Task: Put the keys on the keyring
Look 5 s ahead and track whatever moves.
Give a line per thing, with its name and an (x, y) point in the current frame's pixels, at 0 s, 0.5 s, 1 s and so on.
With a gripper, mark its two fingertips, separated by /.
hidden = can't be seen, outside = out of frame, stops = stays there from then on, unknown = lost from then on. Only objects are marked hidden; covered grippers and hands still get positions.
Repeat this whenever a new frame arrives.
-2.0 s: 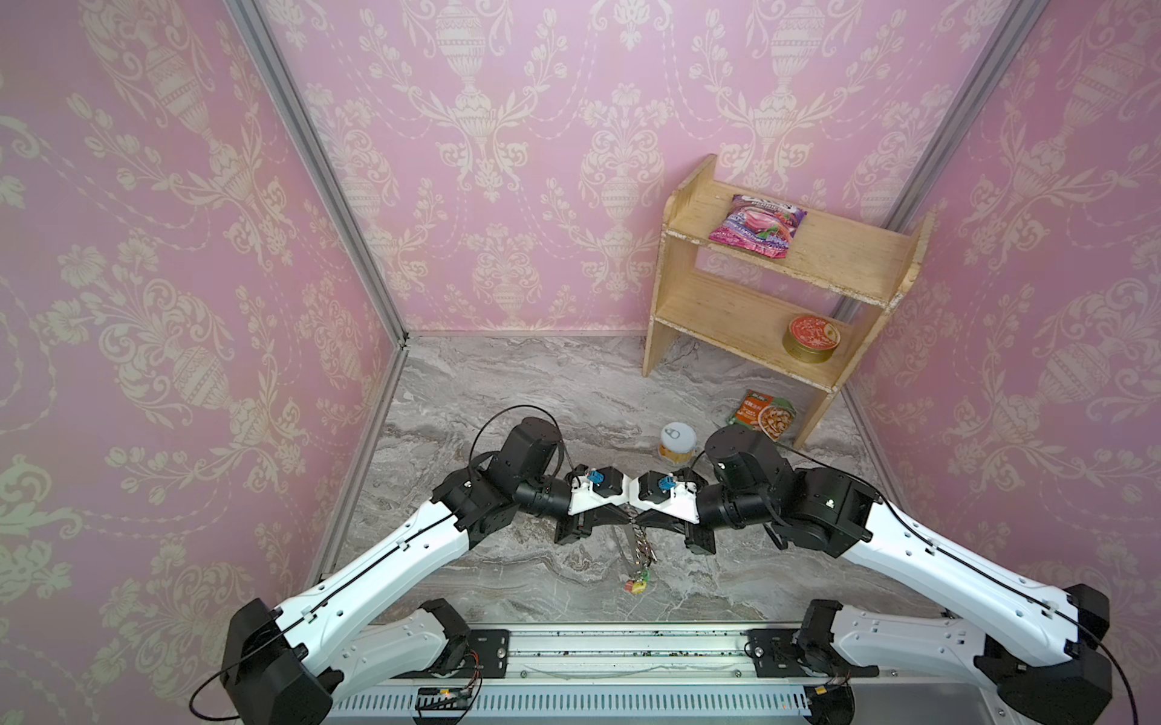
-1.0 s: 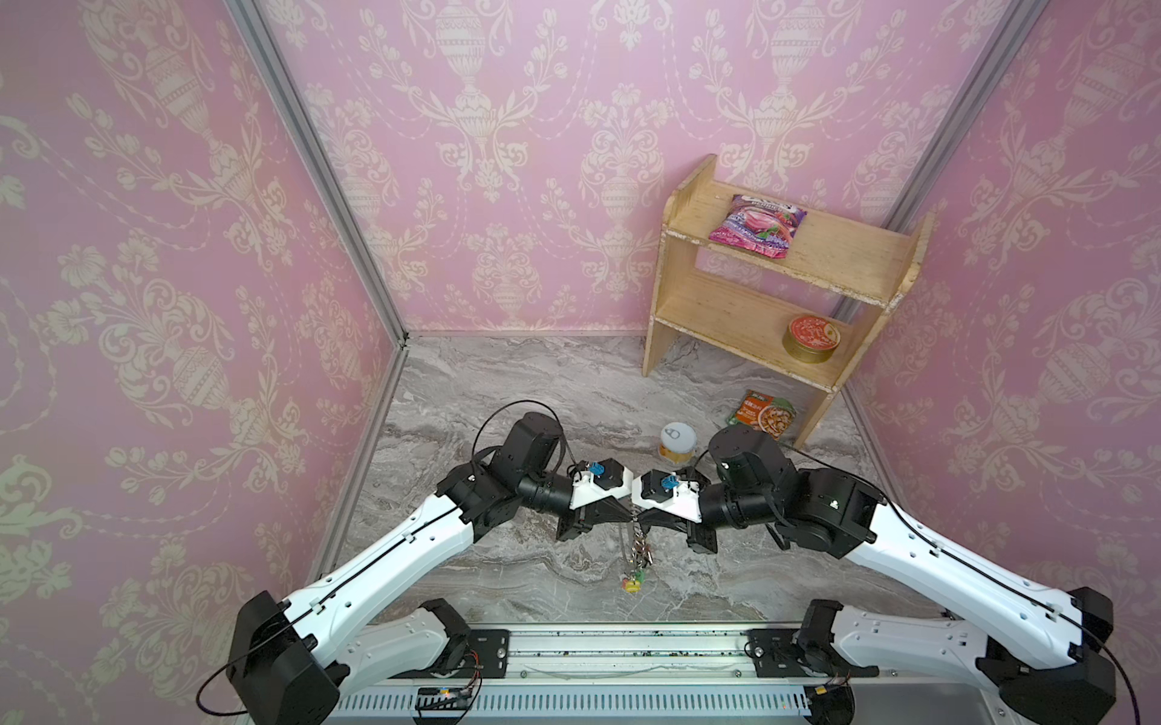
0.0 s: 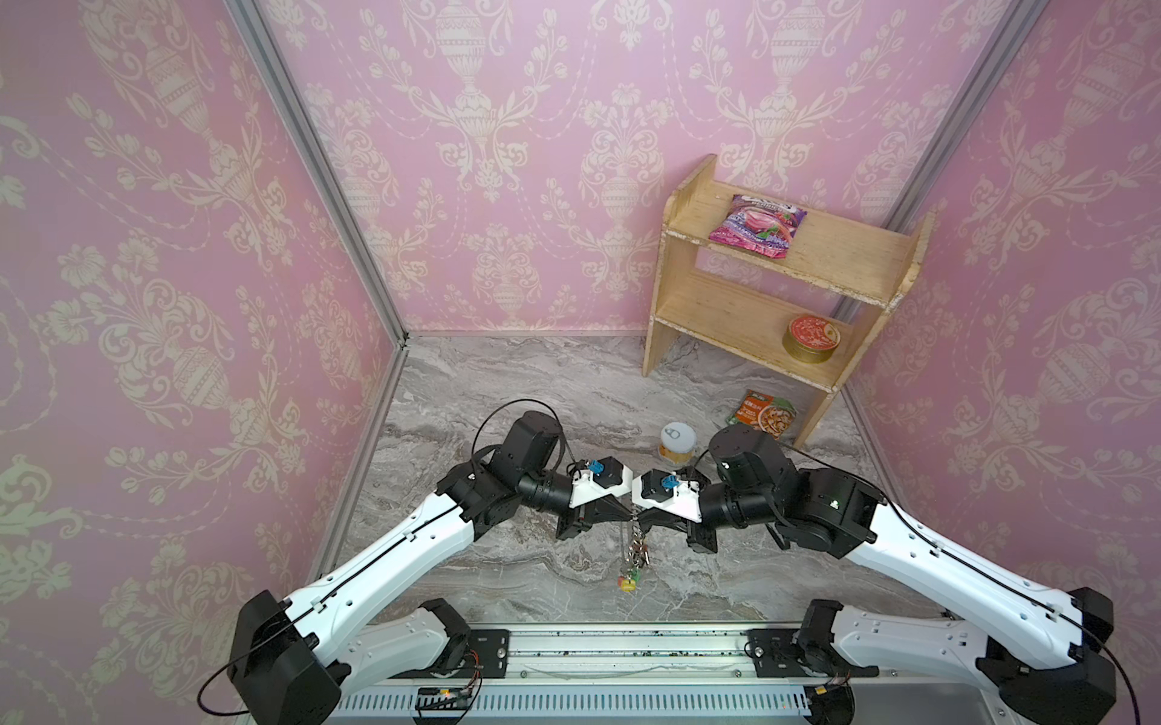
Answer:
metal keyring with tagged keys: (635, 535) (634, 522) (632, 510) (633, 505) (640, 522) stops
robot's right gripper: (639, 521)/(639, 521) (644, 541)/(644, 541) (662, 512)/(662, 512) (659, 515)/(659, 515) stops

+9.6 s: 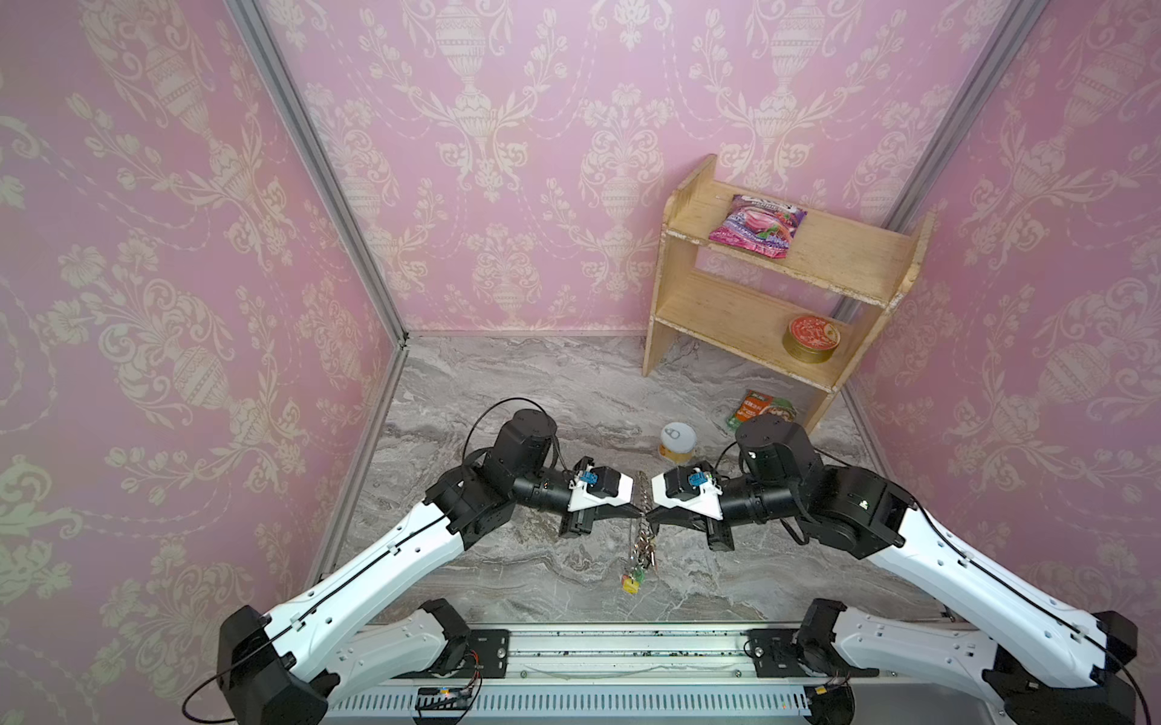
robot's left gripper: (639, 513)/(639, 513) (639, 508)/(639, 508) (638, 502)/(638, 502) (636, 504)/(636, 504) (636, 501)/(636, 502) (636, 504)/(636, 504) (638, 502)/(638, 503) (637, 504)/(637, 504) (637, 504)/(637, 506) (637, 495)/(637, 507) (638, 482)/(639, 506)
robot's right gripper: (648, 519)/(648, 519) (652, 516)/(652, 516) (652, 511)/(652, 511) (649, 512)/(649, 512) (658, 529)/(659, 506) (657, 511)/(658, 494) (646, 509)/(646, 500) stops

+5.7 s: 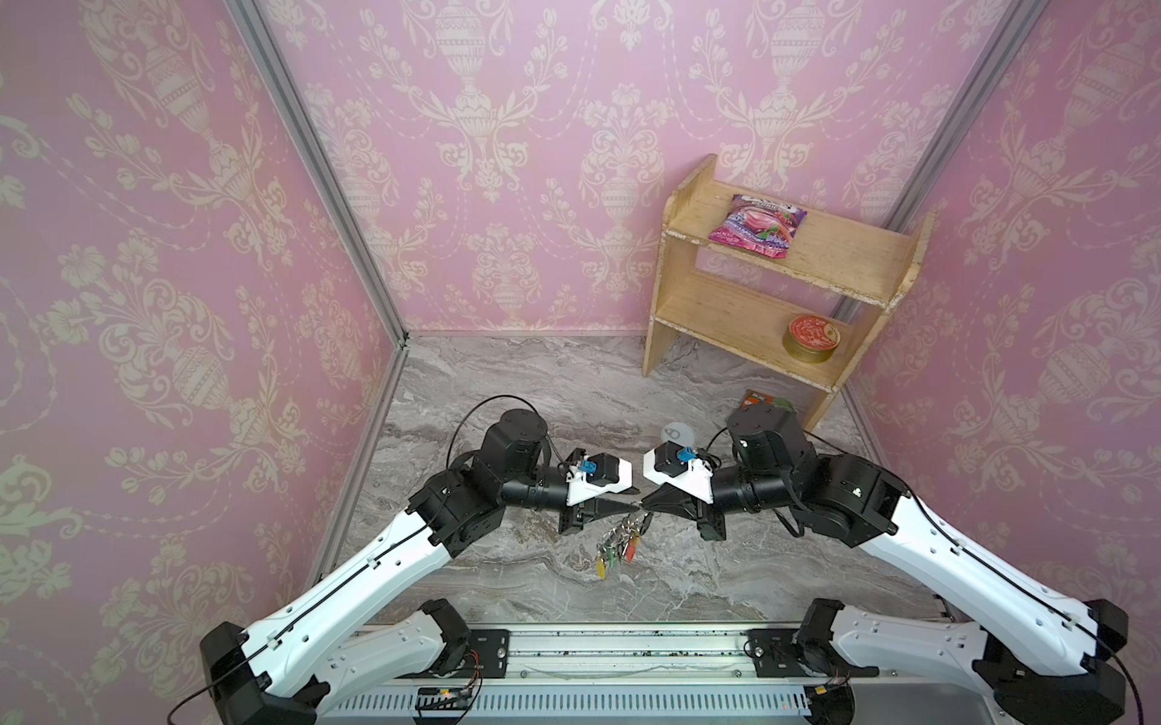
metal keyring with tagged keys: (628, 529) (633, 521) (638, 514) (636, 516) (639, 506) (638, 498) (637, 498) (637, 497) (636, 489) (633, 484) (627, 470)
robot's left gripper: (637, 493)/(637, 508) (639, 502)/(639, 503) (640, 491)/(640, 492) (639, 489)/(639, 489) (639, 487)/(639, 488) (639, 482)/(639, 483) (640, 480)/(640, 481) (640, 479)/(640, 480) (640, 477)/(640, 477) (639, 472)/(639, 472) (642, 465)/(642, 466)
robot's right gripper: (643, 504)/(643, 504) (644, 504)/(644, 504) (656, 501)/(658, 486) (653, 495)/(654, 484) (649, 495)/(650, 491) (650, 503)/(651, 497) (647, 493)/(648, 486) (643, 496)/(645, 487) (643, 490)/(643, 490) (635, 493)/(635, 493) (624, 482)/(624, 482)

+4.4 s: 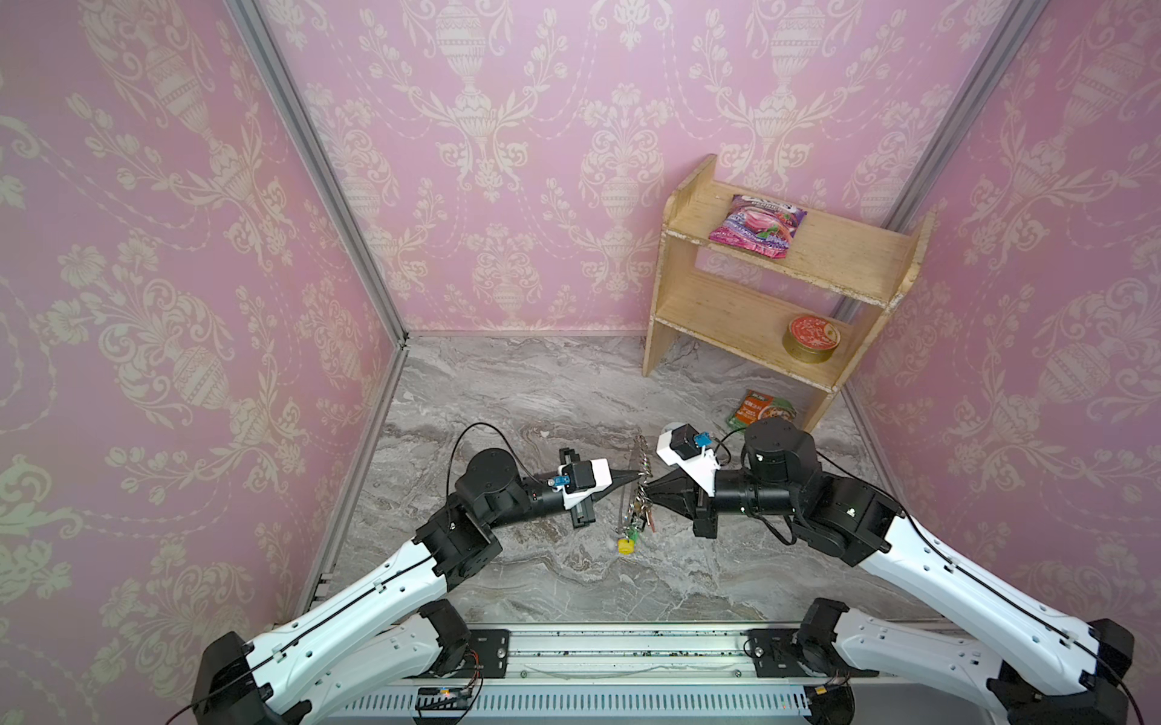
robot's right gripper: (640, 494)/(640, 494) (624, 484)/(624, 484) (645, 509)/(649, 488) (667, 481)/(670, 465) (657, 475)/(658, 470) (649, 477)/(650, 472) (649, 474)/(649, 474) (650, 480)/(650, 480) stops

